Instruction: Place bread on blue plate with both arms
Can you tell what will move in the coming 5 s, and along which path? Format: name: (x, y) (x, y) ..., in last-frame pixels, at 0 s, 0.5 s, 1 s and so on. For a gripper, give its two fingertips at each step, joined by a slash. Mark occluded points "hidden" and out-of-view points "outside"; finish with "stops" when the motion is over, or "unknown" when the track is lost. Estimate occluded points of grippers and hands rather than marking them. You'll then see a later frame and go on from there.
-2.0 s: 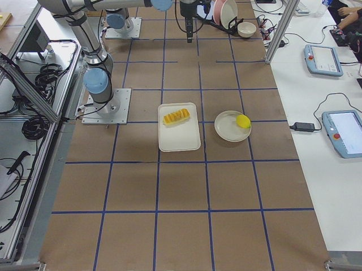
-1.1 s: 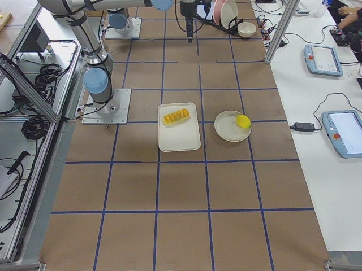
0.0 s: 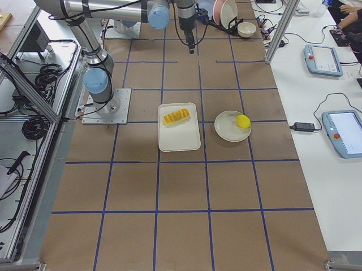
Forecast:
yellow striped bread: (176, 116) (176, 116) (176, 116) (176, 116) (176, 116) (178, 107) (181, 96) (184, 84) (185, 70) (185, 55) (187, 53)
blue plate: (205, 9) (205, 9) (205, 9) (205, 9) (204, 9) (201, 11) (198, 14) (194, 17) (197, 30) (201, 47) (200, 54)
left gripper: (192, 54)/(192, 50) (190, 76)/(189, 72) (187, 98)/(187, 94) (185, 113)/(184, 108) (183, 119)/(181, 114) (183, 111)/(181, 106) (183, 99)/(182, 94) (184, 86)/(183, 82) (184, 72)/(183, 68) (184, 57)/(183, 54) (186, 55)/(185, 52)
right gripper: outside outside outside outside outside outside outside (193, 8)/(194, 6) (197, 21)/(197, 18) (202, 38)/(202, 35) (202, 44)/(202, 41)

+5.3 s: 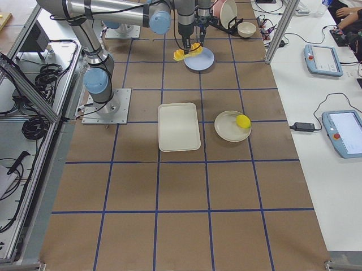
yellow striped bread: (188, 52) (191, 49) (196, 49) (201, 52) (206, 55) (205, 56) (202, 57) (200, 58) stops
left gripper: (187, 54)/(186, 50) (191, 51)/(190, 48) (196, 51)/(194, 48) (201, 53)/(199, 50) (206, 56)/(204, 53) (207, 57)/(205, 53) (207, 57)/(206, 53) (207, 57)/(206, 53) (208, 56)/(207, 52) (209, 55)/(209, 51) (202, 51)/(202, 47)
right gripper: (201, 49)/(201, 45) (204, 33)/(204, 30) outside outside outside outside outside outside outside outside outside

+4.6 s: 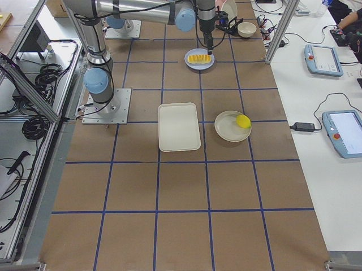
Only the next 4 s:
left gripper: (210, 55)/(209, 51) (200, 50)/(200, 46) (190, 45)/(190, 42) (184, 43)/(184, 39) (188, 46)/(188, 43) (188, 49)/(188, 45) (190, 50)/(190, 47) (194, 51)/(194, 48) (196, 52)/(196, 49)

